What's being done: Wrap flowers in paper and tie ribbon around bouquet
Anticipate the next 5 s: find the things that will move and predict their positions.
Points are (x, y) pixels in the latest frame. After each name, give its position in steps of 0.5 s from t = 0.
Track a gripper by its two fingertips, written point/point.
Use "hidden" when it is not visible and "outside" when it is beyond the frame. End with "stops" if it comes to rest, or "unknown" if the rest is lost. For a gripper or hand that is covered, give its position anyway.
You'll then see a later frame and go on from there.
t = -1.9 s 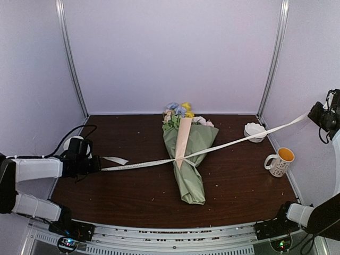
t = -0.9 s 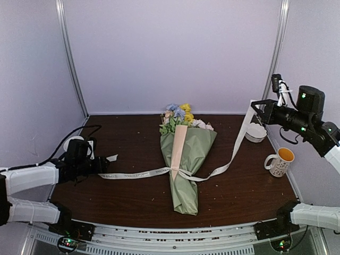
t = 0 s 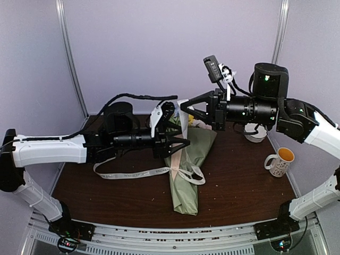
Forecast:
bouquet in green paper: (186, 156) (186, 156) (186, 156) (186, 156) (186, 156) (186, 156) (185, 156) (179, 152) (178, 150) stops
white printed ribbon: (170, 169) (171, 168) (170, 168) (170, 168) (173, 169) (173, 169) (173, 169) (166, 173) (165, 174) (166, 174) (163, 173)
robot's left gripper: (185, 130)/(189, 142) (187, 128)/(187, 128) (185, 124)/(185, 124) (180, 127)/(181, 129) (154, 161)/(164, 179) (153, 168)/(157, 175) (154, 168)/(154, 168) (147, 158)/(147, 158) (141, 154)/(141, 154) (136, 154)/(136, 154) (134, 153)/(134, 153)
robot's right gripper: (181, 106)/(181, 106) (195, 123)/(202, 112) (182, 157)/(192, 144) (192, 146)/(192, 146) (199, 142)/(199, 142) (194, 143)/(195, 142) (197, 148)/(197, 148) (202, 170)/(202, 170) (231, 208)/(231, 208) (236, 206)/(236, 206) (221, 194)/(221, 194)

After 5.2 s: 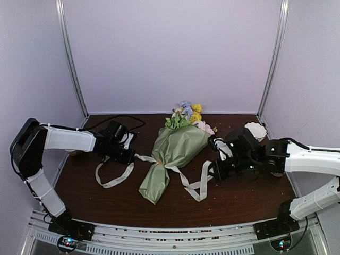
bouquet in green paper: (177, 149) (180, 150) (181, 151) (182, 154) (182, 162) (184, 166) stops
white printed ribbon: (161, 171) (173, 166) (173, 169) (174, 173) (177, 180) (176, 184) stops
robot's left gripper: (134, 160)/(134, 160) (149, 180)/(149, 180) (158, 179)/(158, 179) (157, 168)/(157, 168) (171, 167)/(171, 167) (182, 169)/(182, 169) (185, 173)/(185, 173) (186, 174)/(186, 174) (171, 164)/(174, 179) (179, 173)/(179, 186) (184, 170)/(184, 182)
robot's right gripper: (207, 171)/(207, 171) (229, 134)/(230, 134) (230, 143)/(231, 143) (224, 166)/(236, 162) (191, 165)/(198, 155) (186, 174)/(193, 165) (178, 184)/(185, 175) (182, 178)/(182, 177) (184, 179)/(184, 179) (184, 182)/(184, 182) (184, 182)/(184, 182)

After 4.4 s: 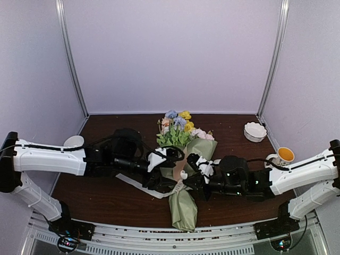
white printed ribbon: (177, 186) (177, 186) (177, 186) (183, 186) (185, 186) (188, 186) (188, 184) (176, 189) (177, 196) (174, 197) (173, 197)
robot's left gripper: (175, 167)/(176, 183) (183, 169)/(183, 183) (183, 176)/(183, 176) (180, 179)/(180, 179) (178, 179)/(178, 179) (179, 183)/(179, 183) (180, 195)/(180, 195) (173, 199)/(173, 199) (175, 195)/(175, 195) (174, 193)/(174, 193) (174, 191)/(174, 191)
robot's right gripper: (184, 181)/(184, 181) (184, 182)/(184, 182) (184, 186)/(188, 180) (218, 160)/(230, 158) (208, 167)/(218, 167) (218, 167)/(218, 167) (178, 134)/(178, 134) (125, 145)/(135, 140) (166, 149)/(177, 142) (181, 190)/(183, 182) (176, 193)/(176, 193)

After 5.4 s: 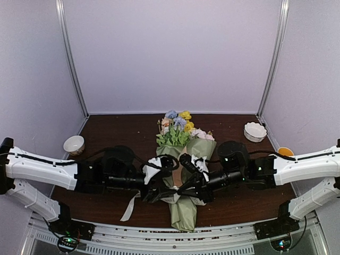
white printed ribbon: (173, 197) (166, 196) (166, 195) (168, 192) (176, 190) (181, 190) (182, 191) stops
robot's left gripper: (171, 176)/(176, 192) (131, 185)/(141, 195) (135, 199)/(137, 201) (136, 197)/(136, 197) (162, 209)/(162, 209) (197, 223)/(197, 223) (232, 237)/(232, 237) (245, 193)/(237, 218) (246, 175)/(241, 211) (194, 166)/(194, 176) (174, 167)/(176, 176)
robot's right gripper: (178, 192)/(178, 192) (176, 188)/(176, 188) (176, 188)/(176, 188) (178, 177)/(178, 176) (179, 169)/(179, 169) (179, 166)/(179, 166) (181, 169)/(181, 169) (182, 171)/(182, 171) stops

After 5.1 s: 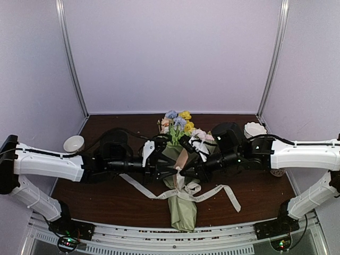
robot's left gripper: (175, 164)/(177, 172) (180, 172)/(180, 172) (173, 177)/(173, 177) (171, 180)/(171, 180) (169, 181)/(169, 181) (169, 184)/(169, 184) (165, 187)/(165, 187) stops
robot's right gripper: (181, 173)/(181, 173) (181, 174)/(181, 174) (188, 176)/(192, 172) (193, 187)/(200, 182) (194, 185)/(194, 185) (183, 192)/(184, 192) (182, 200)/(186, 194) (199, 180)/(203, 177) (184, 193)/(186, 191) (181, 197)/(183, 194) (176, 195)/(179, 191)

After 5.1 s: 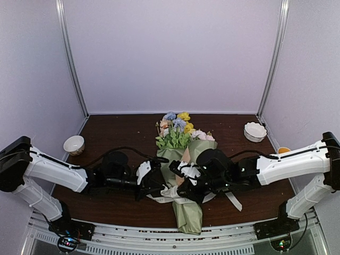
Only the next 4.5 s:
robot's left gripper: (164, 187)/(164, 187) (163, 189)/(163, 189) (163, 187)/(163, 187) (164, 188)/(164, 188) (164, 188)/(164, 188) (163, 187)/(163, 187) (161, 179)/(161, 179) (163, 178)/(163, 178) (164, 179)/(164, 179) (164, 181)/(164, 181)
robot's right gripper: (176, 194)/(179, 190) (170, 201)/(173, 194) (174, 209)/(175, 202) (177, 200)/(180, 193) (174, 197)/(179, 191) (183, 189)/(183, 189) (200, 197)/(200, 197) (204, 195)/(210, 188) (201, 191)/(206, 189) (191, 192)/(193, 192)

